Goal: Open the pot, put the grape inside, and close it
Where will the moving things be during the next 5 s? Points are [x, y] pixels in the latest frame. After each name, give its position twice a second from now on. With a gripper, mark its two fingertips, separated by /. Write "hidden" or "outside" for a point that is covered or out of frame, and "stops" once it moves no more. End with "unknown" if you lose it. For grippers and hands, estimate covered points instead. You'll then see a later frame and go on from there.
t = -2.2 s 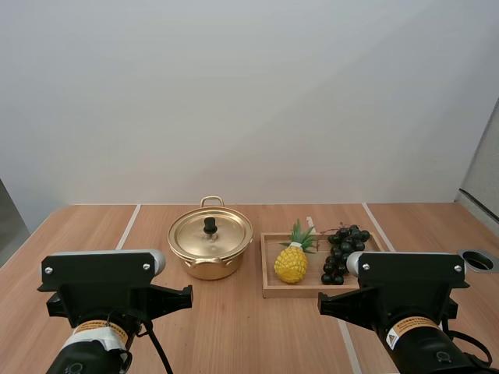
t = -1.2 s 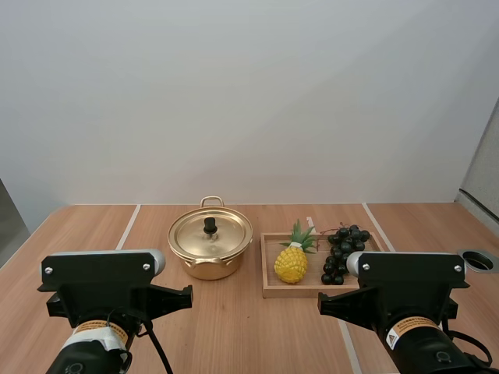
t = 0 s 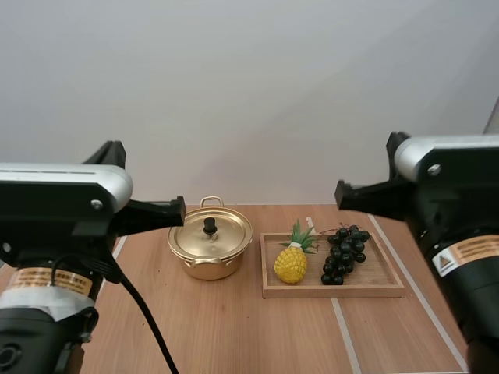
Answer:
robot's left gripper: [113, 149]/[113, 149] [17, 40]/[17, 40] outside outside outside/[143, 11] [159, 93]/[201, 111] [186, 158]/[217, 173] [198, 193]/[225, 209] [196, 206]/[220, 223] [198, 209]/[222, 225] [199, 214]/[222, 229]
robot's right gripper: [396, 140]/[396, 140] outside outside outside outside outside outside outside outside outside outside

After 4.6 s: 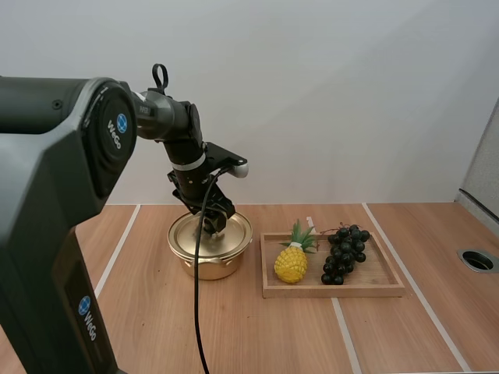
gold pot lid with black knob: [211, 232] [209, 231] [206, 211] [199, 138] hidden hidden hidden hidden hidden hidden hidden
robot's left gripper: [199, 211]/[222, 226] [200, 215]/[221, 229] [205, 209]/[214, 215] [190, 90]/[203, 98] outside outside stops
robot's right gripper: outside outside outside outside outside outside [367, 57]/[428, 53] [342, 159]/[387, 160] [338, 173]/[381, 177] [340, 183]/[382, 196] [344, 219]/[384, 232]

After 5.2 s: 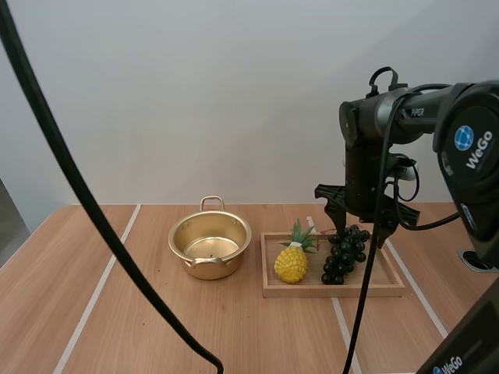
bunch of dark grapes: [344, 253] [344, 253] [344, 253] [341, 252] [339, 250] [339, 244] [347, 205] [344, 124] [268, 118] [225, 164] [209, 198]
robot's right gripper: [341, 230]/[379, 243] [339, 236]/[373, 250] [334, 223]/[366, 239] [330, 240]/[361, 256] [327, 249]/[357, 265] [331, 249]/[353, 261] [336, 200]/[361, 211] [332, 101]/[362, 108] [234, 121]/[261, 114] [205, 177]/[227, 167] [195, 204]/[216, 195]

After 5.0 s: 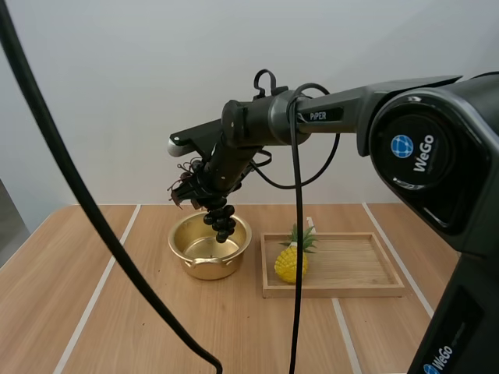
bunch of dark grapes: [209, 198] [208, 216] [210, 229] [210, 232] [206, 237] [206, 239] [206, 240] [204, 240] stops
robot's right gripper: [195, 204]/[216, 195] [196, 222]/[215, 213] [202, 240]/[221, 231] [208, 248]/[224, 238] [210, 255]/[225, 245] [211, 261]/[227, 251] [210, 262]/[229, 251] [206, 263]/[232, 248] [208, 234]/[237, 217] [202, 153]/[237, 139] [272, 45]/[312, 34]

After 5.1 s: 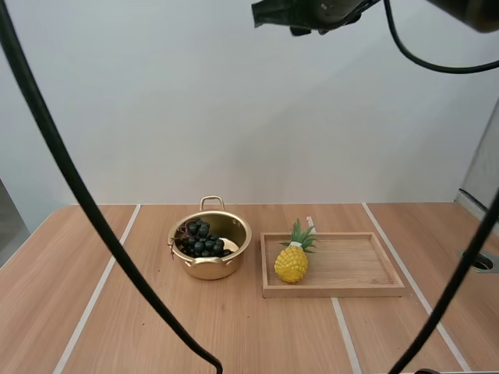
gold pot lid with black knob: hidden hidden hidden hidden hidden hidden [152, 125] [167, 155] [189, 198] [201, 215] [206, 223]
robot's left gripper: outside outside outside outside outside outside [141, 79]/[158, 85] [159, 142]/[173, 148] [185, 185]/[196, 190] [202, 207]/[212, 211] [204, 216]/[213, 220]
robot's right gripper: [294, 22]/[323, 15] outside outside outside outside outside outside outside stops

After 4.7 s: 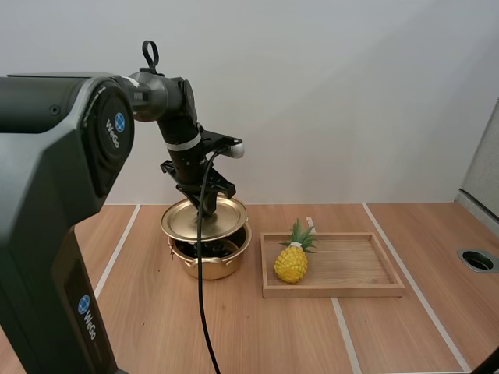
gold pot lid with black knob: [204, 218] [207, 226] [210, 232] stops
robot's left gripper: [203, 205]/[213, 210] [205, 219]/[215, 223] [207, 224]/[217, 228] [207, 224]/[217, 228] [205, 224]/[215, 228] [195, 228]/[220, 239] [193, 229]/[220, 240] [185, 133]/[218, 148] outside outside outside

